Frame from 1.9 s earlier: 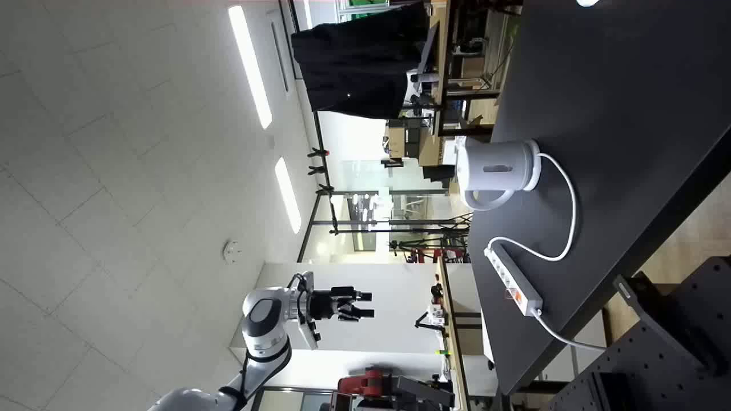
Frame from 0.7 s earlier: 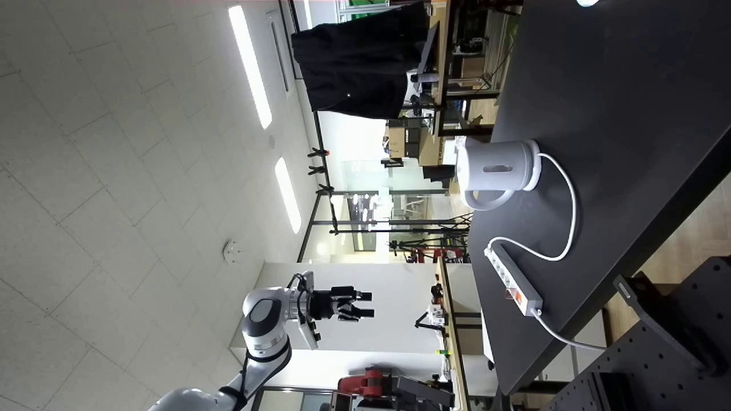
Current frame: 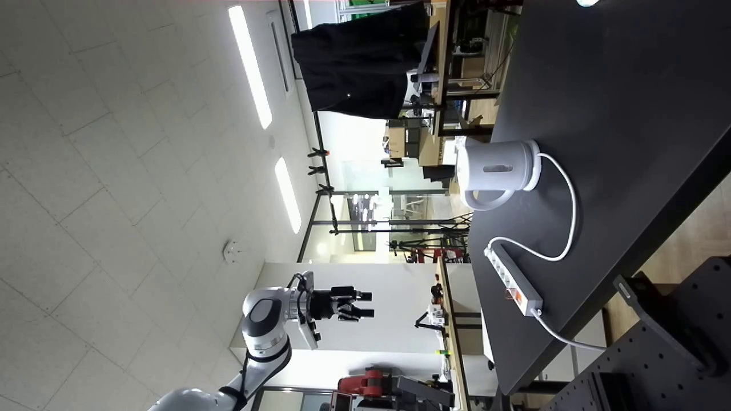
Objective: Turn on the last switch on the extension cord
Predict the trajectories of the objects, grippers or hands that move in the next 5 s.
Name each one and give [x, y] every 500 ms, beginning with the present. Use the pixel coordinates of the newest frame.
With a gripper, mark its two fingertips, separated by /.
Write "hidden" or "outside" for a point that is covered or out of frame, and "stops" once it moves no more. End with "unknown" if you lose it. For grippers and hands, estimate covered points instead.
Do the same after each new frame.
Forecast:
gripper: [371, 297]/[373, 313] [371, 297]/[373, 313] [372, 297]/[374, 313] [386, 285]/[386, 303] [419, 275]/[416, 286] [437, 287]/[437, 288] [450, 297]/[450, 298] [452, 298]/[451, 298] [457, 296]/[457, 296] [478, 302]/[478, 302] [489, 311]/[489, 311]

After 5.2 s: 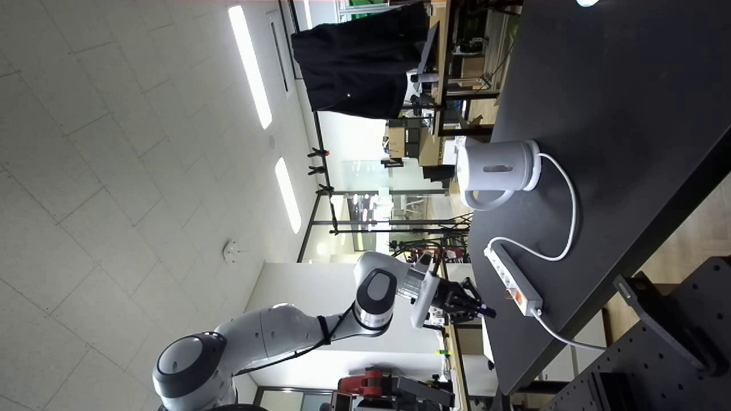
gripper: [495, 314]/[495, 314] [503, 306]/[503, 306] [508, 301]/[508, 301] [513, 299]/[513, 300] [515, 296]/[515, 297] [517, 297]/[517, 297] stops

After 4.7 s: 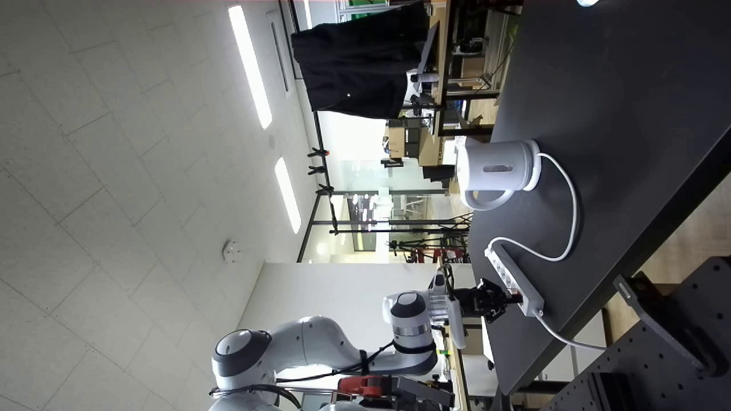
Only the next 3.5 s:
gripper: [521, 298]/[521, 299] [521, 297]/[521, 298] [522, 295]/[522, 296] [523, 293]/[523, 293] [524, 290]/[524, 290] [507, 294]/[507, 294] [468, 302]/[467, 303] [459, 306]/[457, 322]

